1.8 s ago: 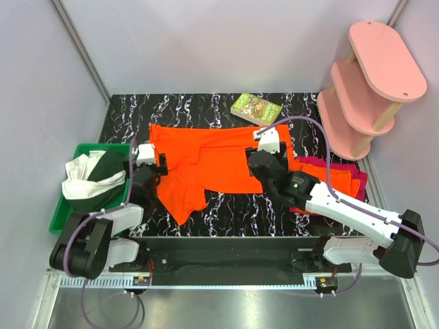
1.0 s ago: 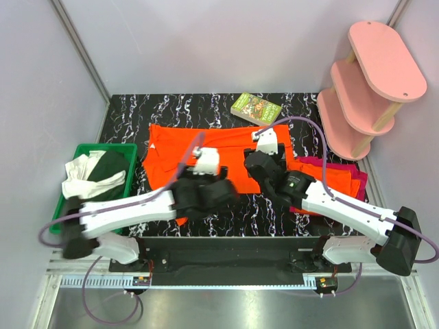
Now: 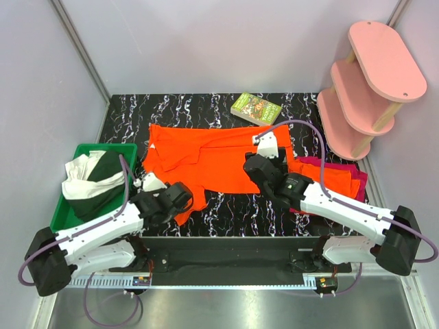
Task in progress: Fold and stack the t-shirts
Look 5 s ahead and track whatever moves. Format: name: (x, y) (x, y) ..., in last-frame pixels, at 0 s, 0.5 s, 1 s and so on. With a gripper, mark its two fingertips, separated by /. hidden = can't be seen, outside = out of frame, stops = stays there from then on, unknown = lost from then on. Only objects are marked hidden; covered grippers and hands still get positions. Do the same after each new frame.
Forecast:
robot's left gripper: (176, 207)/(182, 201) (183, 217)/(195, 204) (171, 229)/(183, 219) (173, 228)/(184, 220) (180, 221)/(180, 221) (182, 199)/(182, 199) (174, 196)/(174, 196) (171, 196)/(171, 196) stops
robot's right gripper: (257, 164)/(277, 161) (259, 169)/(278, 165) (260, 172)/(279, 169) (259, 173)/(278, 169) (259, 173)/(278, 170) (281, 177)/(296, 180) (278, 190)/(290, 193) (285, 188)/(296, 193) (285, 188)/(295, 193) (289, 190)/(289, 190) (290, 186)/(290, 186)

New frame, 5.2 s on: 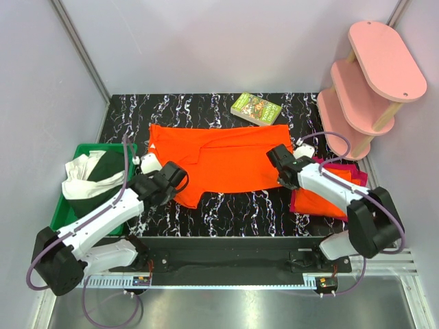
orange t-shirt: (212, 162) (213, 158) (213, 158) (213, 156) (213, 154) (214, 152) stops
robot's left gripper: (167, 192)/(167, 192) (159, 178)/(159, 178) (151, 180)/(151, 180) (147, 173)/(147, 173) (146, 161)/(146, 161) (151, 146)/(151, 146) (153, 138)/(153, 138) (150, 133)/(150, 133) (153, 135)/(153, 135) (144, 137)/(160, 130) (166, 163)/(180, 158)
robot's right gripper: (290, 183)/(290, 183) (287, 172)/(287, 172) (287, 172)/(287, 172) (284, 161)/(284, 161) (291, 154)/(291, 154) (289, 147)/(289, 147) (283, 140)/(283, 140) (286, 138)/(286, 138) (285, 141)/(285, 141) (279, 134)/(290, 137) (265, 156)/(272, 157)

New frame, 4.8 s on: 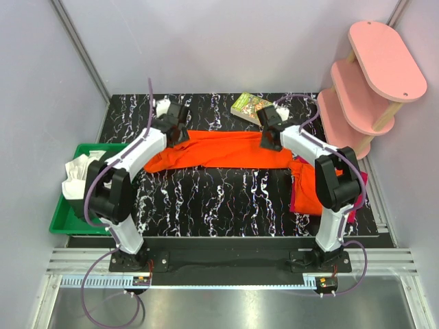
orange t-shirt: (216, 149) (216, 149) (216, 149) (217, 161) (217, 167) stops
robot's left gripper: (163, 144)/(178, 139) (167, 165)/(181, 160) (166, 171)/(177, 167) (162, 184)/(173, 179) (157, 183)/(173, 176) (161, 168)/(177, 160) (174, 167)/(187, 159) (179, 166)/(184, 163) (178, 154)/(181, 153) (174, 145)/(180, 143) (162, 155)/(170, 151)
robot's right gripper: (267, 147)/(274, 148) (264, 158)/(271, 159) (264, 157)/(269, 159) (268, 168)/(273, 170) (264, 167)/(273, 169) (227, 145)/(234, 146) (237, 164)/(244, 164) (239, 164)/(245, 164) (240, 167)/(246, 167) stops

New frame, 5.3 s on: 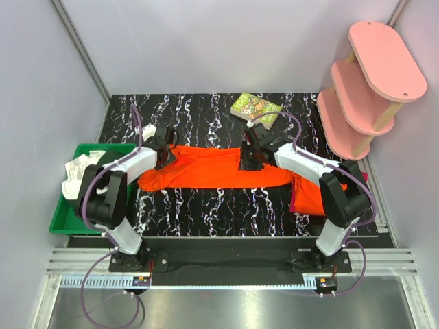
robot's left gripper: (160, 164)/(167, 160) (156, 159)/(162, 155) (154, 156)/(160, 152) (157, 149)/(160, 147) (153, 145)/(159, 140) (163, 166)/(168, 163) (166, 154)/(171, 151) (162, 148)/(170, 143) (169, 149)/(174, 147) (170, 143)/(174, 141) (170, 144)/(175, 142)
robot's right gripper: (240, 169)/(245, 169) (241, 171)/(247, 171) (241, 171)/(247, 171) (241, 171)/(247, 171) (242, 172)/(247, 173) (242, 173)/(247, 173) (244, 172)/(250, 173) (253, 164)/(260, 165) (258, 163)/(264, 164) (262, 171)/(268, 172) (264, 180)/(269, 181)

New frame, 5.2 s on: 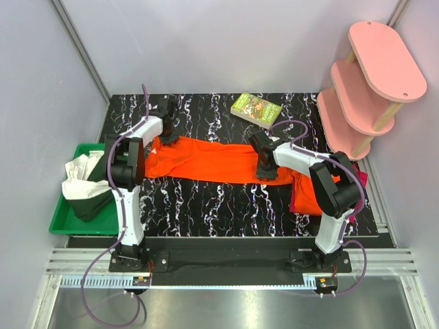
orange t-shirt: (217, 161) (216, 161) (215, 163) (212, 180) (209, 182) (208, 184) (208, 184) (208, 184) (213, 178) (215, 174) (215, 171)
robot's left gripper: (170, 144)/(175, 142) (171, 144)/(171, 144) (177, 133)/(177, 133) (191, 135)/(191, 135) (205, 137)/(206, 137) (183, 122)/(190, 121) (171, 168)/(173, 167) (174, 163)/(174, 163) (184, 146)/(184, 146) (195, 137)/(196, 137) (178, 158)/(180, 157)
robot's right gripper: (262, 179)/(268, 180) (262, 180)/(262, 180) (248, 192)/(248, 192) (222, 216)/(222, 216) (208, 228)/(208, 228) (216, 182)/(223, 180) (225, 172)/(231, 170) (238, 172)/(245, 171) (248, 173)/(256, 172) (251, 175)/(259, 174) (251, 185)/(260, 183)

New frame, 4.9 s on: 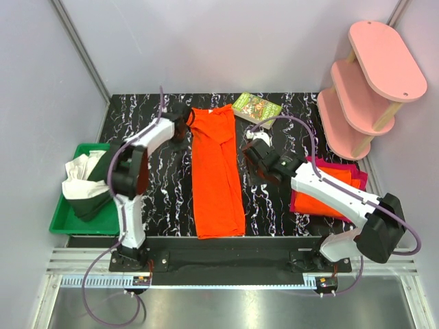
robot's left gripper: (180, 153)/(182, 152) (192, 205)/(195, 205) (195, 218)/(202, 216) (198, 220)/(205, 219) (195, 223)/(203, 221) (192, 230)/(199, 228) (199, 231)/(202, 230) (198, 241)/(204, 239) (194, 244)/(202, 242) (197, 241)/(206, 239) (196, 239)/(205, 237)
robot's right gripper: (251, 179)/(259, 177) (248, 208)/(259, 207) (233, 225)/(246, 223) (241, 229)/(251, 228) (241, 229)/(247, 228) stops

